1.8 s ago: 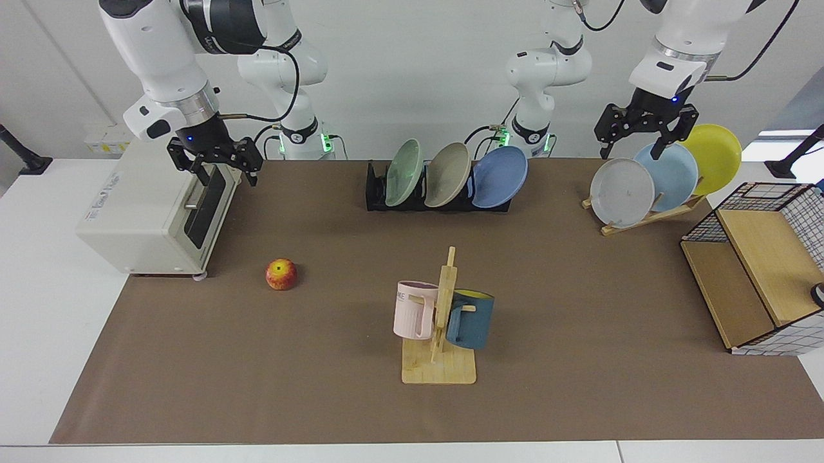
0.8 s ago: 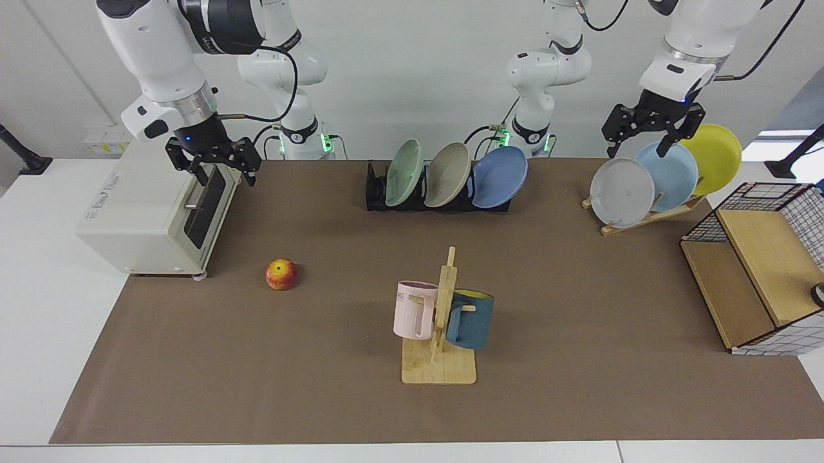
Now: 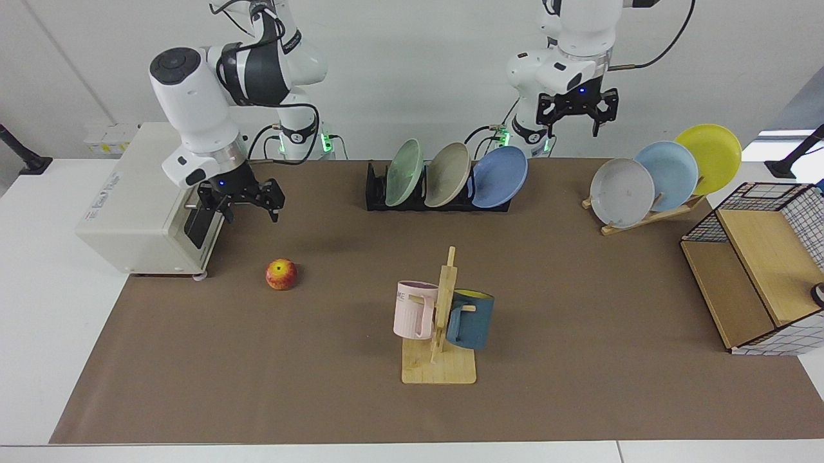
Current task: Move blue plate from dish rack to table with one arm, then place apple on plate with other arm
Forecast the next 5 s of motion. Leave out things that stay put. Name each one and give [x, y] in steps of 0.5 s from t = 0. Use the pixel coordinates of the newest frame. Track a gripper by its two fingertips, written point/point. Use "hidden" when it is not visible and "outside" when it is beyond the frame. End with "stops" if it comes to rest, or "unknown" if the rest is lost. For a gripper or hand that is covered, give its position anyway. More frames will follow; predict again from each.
red apple: [281, 274] [281, 274] [281, 274] [281, 274] [269, 251] [265, 241] [252, 195] stops
left gripper: [230, 223]/[276, 221] [245, 261]/[288, 261] [260, 278]/[297, 277] [265, 280]/[299, 279] [253, 258]/[288, 257] [247, 249]/[284, 248] [232, 201]/[273, 201] stops
right gripper: [551, 136]/[595, 136] [518, 151]/[541, 144] [513, 160]/[529, 151] [510, 165]/[527, 154] [505, 169]/[532, 157] [503, 170]/[533, 158] [510, 171]/[531, 164] [517, 170]/[528, 166] [519, 166]/[525, 164] [515, 160]/[522, 158] [518, 147]/[524, 146]

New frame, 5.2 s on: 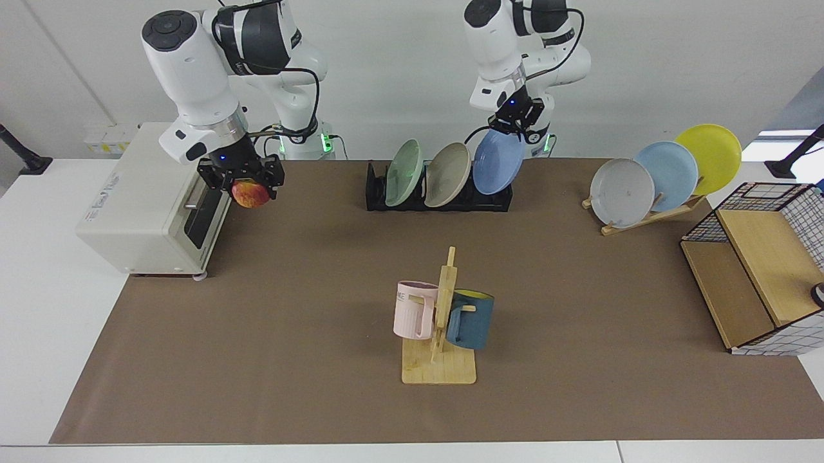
red apple: [251, 192] [251, 192] [251, 192] [252, 192] [253, 193] [254, 193] [265, 195] [339, 213] [399, 229] [412, 245] [413, 249]
blue plate: [498, 159] [524, 167] [445, 220] [432, 240] [424, 246] [418, 252] stops
left gripper: [232, 198]/[273, 198] [232, 198]/[273, 198] [232, 198]/[273, 198] [232, 198]/[274, 198] [234, 199]/[275, 199] [234, 199]/[276, 199] [246, 202]/[286, 201] [322, 219]/[357, 218] [383, 235]/[415, 236] [396, 250]/[427, 253] [395, 253]/[431, 256]
right gripper: [520, 140]/[527, 139] [555, 150]/[560, 147] [475, 210]/[479, 207] [461, 230]/[464, 226] [452, 236]/[455, 232] [445, 243]/[448, 238] [445, 247]/[462, 244] [545, 204]/[582, 199] [600, 172]/[644, 168] [606, 167]/[650, 163] [605, 167]/[650, 163]

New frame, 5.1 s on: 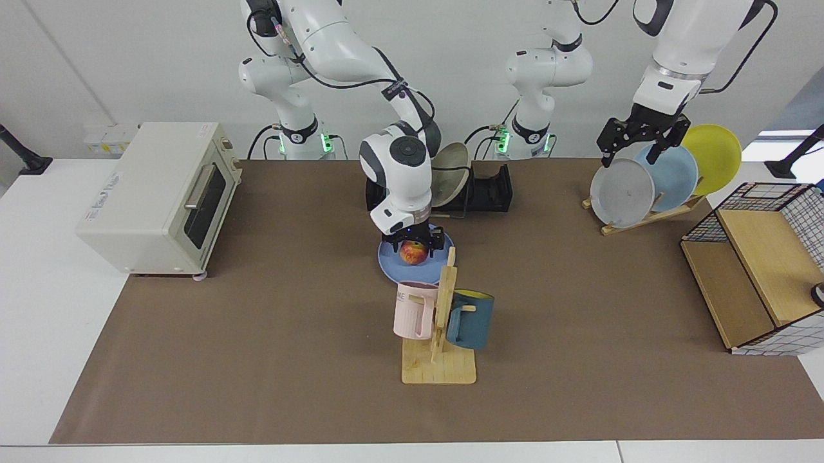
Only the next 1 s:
left gripper: [395, 253]/[431, 256] [313, 236]/[359, 234] [220, 202]/[270, 200]

